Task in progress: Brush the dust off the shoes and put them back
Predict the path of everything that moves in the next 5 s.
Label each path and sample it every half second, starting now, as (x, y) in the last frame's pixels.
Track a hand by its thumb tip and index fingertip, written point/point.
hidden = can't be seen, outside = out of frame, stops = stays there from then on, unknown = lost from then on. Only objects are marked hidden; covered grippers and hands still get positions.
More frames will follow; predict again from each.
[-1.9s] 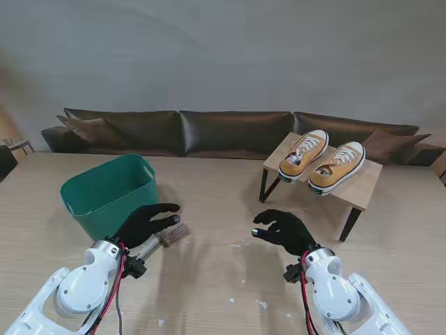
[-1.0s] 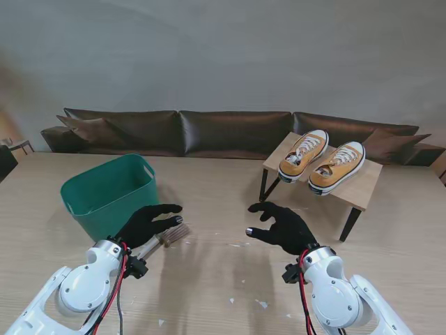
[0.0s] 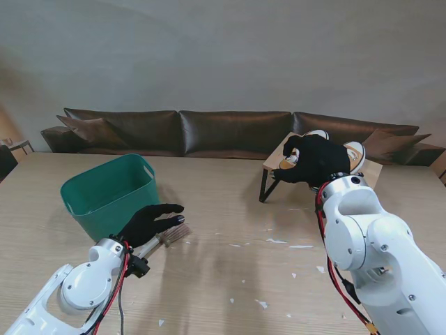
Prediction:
mustard canvas sneaker: (304, 156) (304, 156) (304, 156) (304, 156) (304, 156) (304, 156) (302, 154) (295, 149) (275, 150) (237, 169) (221, 195)
right hand: (270, 173)/(284, 154) (278, 175)/(288, 155) (281, 177)/(290, 156) (282, 179)/(289, 157) (284, 181)/(287, 159) (284, 182)/(286, 159) (284, 181)/(283, 157) (280, 181)/(277, 154) (267, 189)/(260, 156) (237, 214)/(224, 175) (224, 239)/(209, 200)

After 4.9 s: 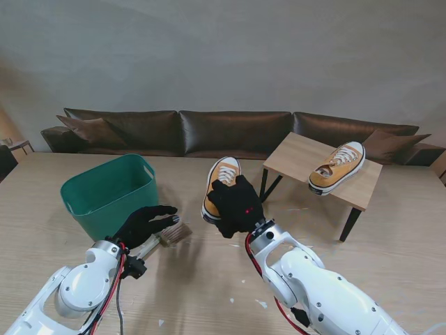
mustard canvas sneaker: (221, 191) (220, 214) (218, 228) (217, 232) stops
right hand: (224, 235)/(209, 196) (222, 254)/(208, 217) (220, 267)/(205, 233) (220, 276)/(203, 244) (221, 280)/(200, 247) (217, 261)/(208, 241) (233, 235)/(228, 213) (266, 202)/(266, 177) (295, 191)/(302, 166) (310, 188)/(321, 167) (311, 191)/(319, 169)

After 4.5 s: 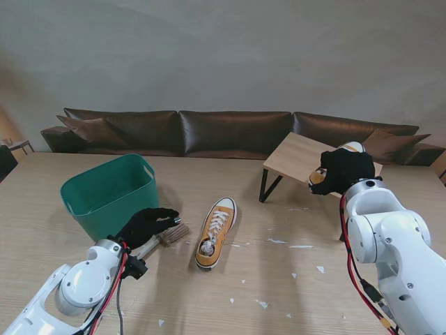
mustard canvas sneaker: (337, 168) (338, 168) (338, 167) (338, 167) (336, 169) (326, 165) (290, 165) (257, 180) (240, 204) (240, 225) (246, 234)
right hand: (310, 188)/(321, 167) (311, 191)/(319, 169) (312, 193)/(317, 170) (313, 196)/(315, 171) (312, 198)/(312, 170) (305, 197)/(301, 166) (277, 207)/(267, 169) (250, 227)/(237, 185) (236, 250)/(222, 209) (234, 265)/(223, 228) (238, 270)/(228, 236)

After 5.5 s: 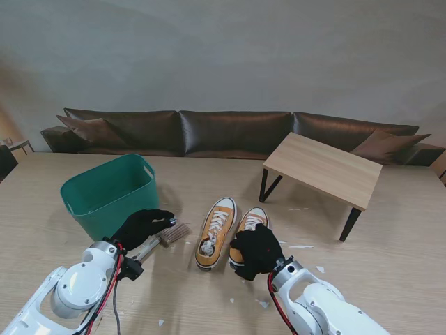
left hand: (176, 221)/(174, 215) (176, 221)/(174, 215) (176, 221)/(175, 216) (176, 221)/(175, 216) (176, 221)/(175, 216) (182, 223)/(180, 217) (177, 224)/(174, 213) (168, 234)/(164, 219) (159, 246)/(155, 227) (156, 250)/(151, 230) (157, 246)/(154, 228)
right hand: (240, 274)/(231, 244) (239, 270)/(233, 246) (238, 266)/(235, 248) (238, 258)/(238, 244) (245, 237)/(245, 221) (253, 228)/(254, 213) (258, 223)/(260, 209) (259, 223)/(260, 209) (258, 224)/(259, 211) stops

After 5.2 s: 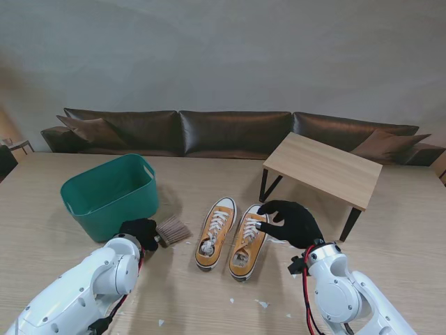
small hand brush: (162, 237) (163, 234) (166, 234) (166, 232) (164, 232) (162, 232) (170, 218) (195, 211) (210, 216) (193, 221) (188, 220)
left hand: (158, 244)/(155, 228) (160, 239)/(156, 225) (164, 238)/(159, 224) (166, 236)/(159, 223) (164, 235)/(156, 223) (160, 236)/(151, 223) (168, 223)/(161, 211) (191, 215)/(185, 204) (206, 219)/(200, 208) (190, 224)/(183, 213) (185, 224)/(178, 213)

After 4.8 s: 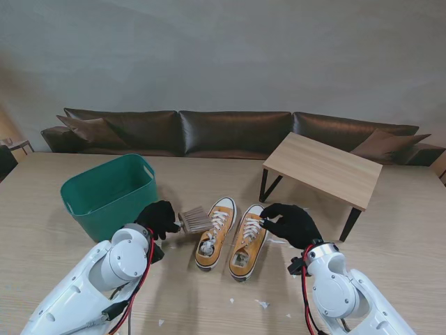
small hand brush: (183, 223) (197, 215) (210, 208) (203, 218) (186, 224) (198, 219) (222, 215) (240, 216) (230, 220) (222, 219) (230, 211)
left hand: (180, 228)/(174, 216) (193, 218)/(187, 207) (207, 210)/(201, 199) (200, 220)/(194, 208) (183, 226)/(177, 215) (193, 221)/(189, 210) (217, 217)/(215, 205) (236, 216)/(234, 205) (228, 220)/(226, 209) (220, 220)/(218, 208) (226, 212)/(224, 200)
right hand: (259, 222)/(261, 216) (259, 222)/(261, 216) (259, 222)/(261, 216) (260, 222)/(261, 216) (260, 223)/(261, 217) (261, 221)/(262, 216) (265, 217)/(267, 212) stops

